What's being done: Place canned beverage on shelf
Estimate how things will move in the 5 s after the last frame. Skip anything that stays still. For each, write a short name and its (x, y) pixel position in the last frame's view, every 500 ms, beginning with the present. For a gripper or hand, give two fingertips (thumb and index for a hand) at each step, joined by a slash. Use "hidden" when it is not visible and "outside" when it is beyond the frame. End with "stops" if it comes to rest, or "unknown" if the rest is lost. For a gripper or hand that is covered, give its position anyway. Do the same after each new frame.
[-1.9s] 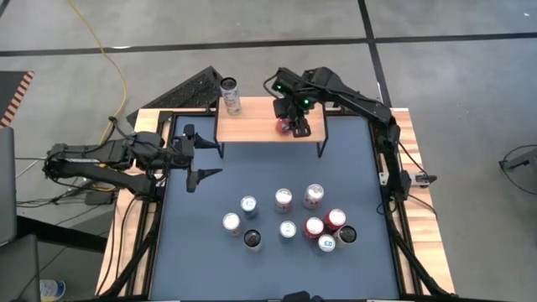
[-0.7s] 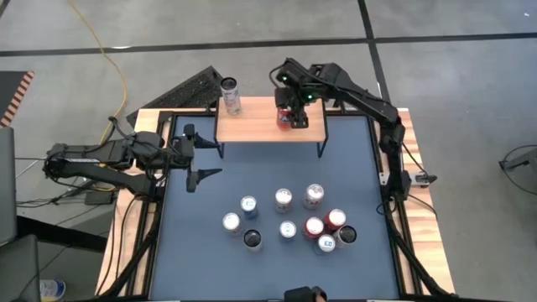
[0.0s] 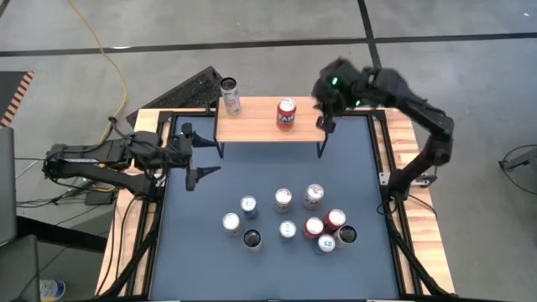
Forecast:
red Fanta can: (286, 114) (286, 114) (282, 112) (278, 109) (274, 107) (274, 107) (270, 103) stops
robot's right gripper: (314, 108)/(315, 104) (298, 122)/(298, 122) (293, 120)/(293, 120) (287, 115)/(287, 115) (283, 109)/(283, 109) (280, 116)/(280, 116) (275, 116)/(275, 116) (274, 111)/(274, 111) (281, 106)/(281, 106) (276, 111)/(276, 111) (280, 111)/(280, 111)

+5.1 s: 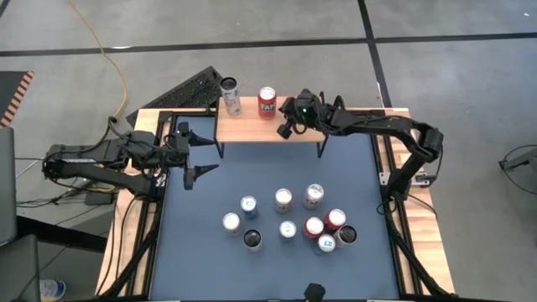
red Fanta can: (267, 102) (263, 101) (260, 100) (258, 99) (258, 99) (258, 99) stops
robot's right gripper: (280, 109)/(280, 109) (275, 108)/(275, 108) (268, 105)/(268, 105) (263, 111)/(263, 111) (274, 97)/(274, 97) (275, 81)/(275, 81) (269, 90)/(269, 90) (264, 102)/(264, 102) (258, 114)/(258, 114) (258, 110)/(258, 110) (255, 110)/(255, 110)

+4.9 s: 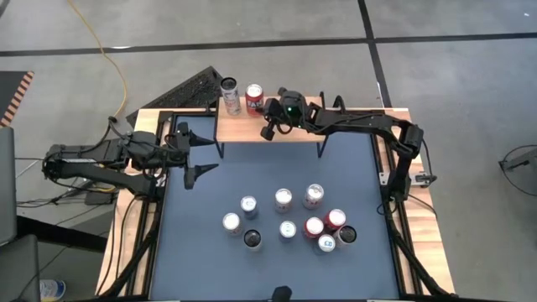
robot's left gripper: (215, 143)/(219, 164) (215, 143)/(219, 164) (215, 143)/(219, 164) (215, 143)/(219, 164) (215, 146)/(218, 167) (217, 151)/(218, 172) (216, 153)/(217, 173) (214, 155)/(216, 175) (215, 154)/(216, 175) (215, 156)/(216, 176) (217, 158)/(219, 178)
robot's right gripper: (256, 111)/(256, 111) (255, 109)/(255, 109) (253, 110)/(253, 110) (254, 108)/(254, 108) (269, 123)/(269, 123) (289, 174)/(288, 165) (283, 196)/(282, 173) (284, 206)/(283, 185) (290, 225)/(288, 201) (288, 238)/(287, 215) (286, 240)/(285, 217)

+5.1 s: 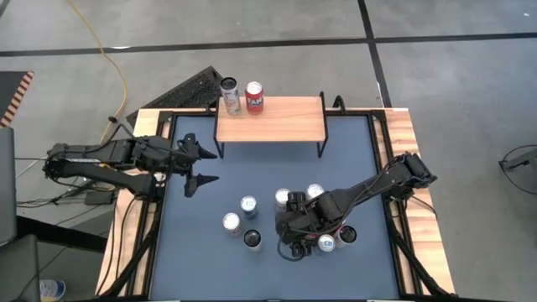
slim silver and blue can: hidden hidden hidden hidden hidden hidden (287, 117) (285, 106) (284, 99) (282, 101) (288, 104)
robot's right gripper: (287, 240)/(286, 217) (287, 242)/(285, 220) (286, 240)/(285, 221) (286, 236)/(286, 224) (288, 232)/(287, 221) (289, 207)/(288, 195) (290, 143)/(290, 133) (288, 103)/(289, 92) (287, 99)/(287, 89) (287, 101)/(287, 91) (293, 104)/(292, 94)

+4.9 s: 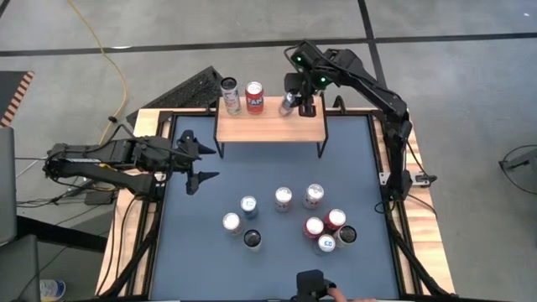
human hand: (321, 300)/(329, 290) (324, 300)/(331, 291) (323, 300)/(330, 290) (322, 300)/(329, 289) (320, 300)/(327, 287) (323, 300)/(330, 287) (344, 300)/(351, 296) outside outside outside (349, 300)/(356, 293)
robot's right gripper: (291, 103)/(291, 93) (294, 106)/(293, 95) (293, 108)/(293, 95) (291, 107)/(292, 95) (289, 107)/(291, 91) (286, 102)/(287, 85) (295, 94)/(298, 77) (303, 112)/(308, 98) (295, 121)/(302, 109) (291, 116)/(300, 104) (298, 103)/(308, 92)

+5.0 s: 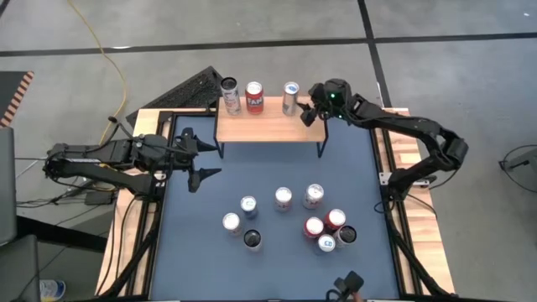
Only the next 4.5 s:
slim silver and blue can: (289, 99) (289, 98) (288, 99) (288, 99) (288, 99) (289, 98) (289, 98) (289, 105) (288, 112) (287, 109)
human hand: (349, 300)/(356, 293) (354, 295)/(361, 284) (351, 294)/(358, 282) (352, 299)/(359, 291) (338, 300)/(346, 291) (332, 299)/(339, 290) (330, 299)/(335, 289) (328, 299)/(332, 289) stops
robot's right gripper: (298, 103)/(308, 92) (302, 88)/(313, 78) (298, 87)/(307, 75) (301, 84)/(311, 73) (289, 105)/(297, 93) (283, 102)/(293, 89) (287, 99)/(293, 91) (284, 107)/(288, 99) (289, 114)/(289, 105) (286, 113)/(288, 98)

